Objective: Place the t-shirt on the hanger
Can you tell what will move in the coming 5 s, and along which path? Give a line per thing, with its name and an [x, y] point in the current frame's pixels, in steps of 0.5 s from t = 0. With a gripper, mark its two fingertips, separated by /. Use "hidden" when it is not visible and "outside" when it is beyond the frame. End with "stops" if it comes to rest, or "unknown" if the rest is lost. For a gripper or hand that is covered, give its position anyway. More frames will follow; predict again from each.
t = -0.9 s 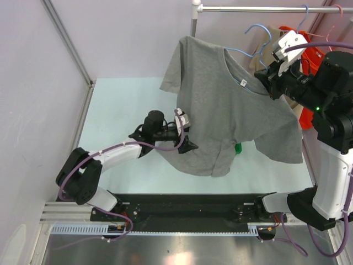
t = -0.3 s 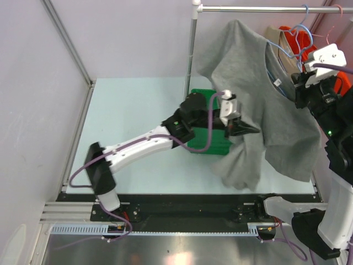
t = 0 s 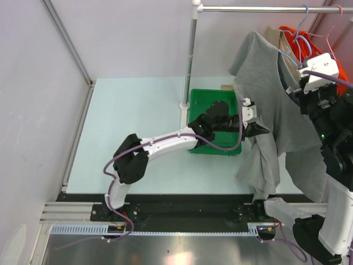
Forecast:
gray t-shirt: [279, 115] [275, 115] [276, 106] [273, 94] [271, 86] [266, 88] [264, 89] [265, 89] [266, 88] [267, 87] [267, 84]
light blue hanger: [288, 67] [279, 72] [286, 58] [288, 41] [290, 34] [284, 36] [282, 39] stops
robot's left gripper: [270, 130]/[270, 130] [257, 111]/[263, 124] [249, 104]/[257, 123] [224, 93]/[232, 110] [214, 103]/[222, 119] [207, 104]/[215, 120] [197, 106]/[206, 121] [187, 111]/[196, 125] [174, 107]/[185, 120] [170, 109]/[182, 121] [170, 105]/[182, 116]
robot's right gripper: [303, 81]/[303, 81] [292, 82]/[292, 82] [292, 73]/[292, 73] [294, 52]/[294, 52] [295, 41]/[295, 41] [287, 48]/[288, 48] [278, 59]/[304, 52] [259, 100]/[279, 88] [245, 132]/[254, 125] [246, 127]/[247, 127] [253, 87]/[253, 87]

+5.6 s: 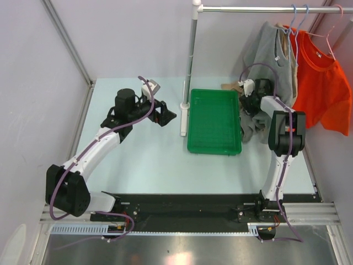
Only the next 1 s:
robot's left gripper: [163, 104]/[176, 114] [142, 103]/[156, 110] [124, 116]/[140, 121]
robot's right gripper: [248, 112]/[257, 107] [240, 101]/[255, 90] [225, 130]/[239, 119]

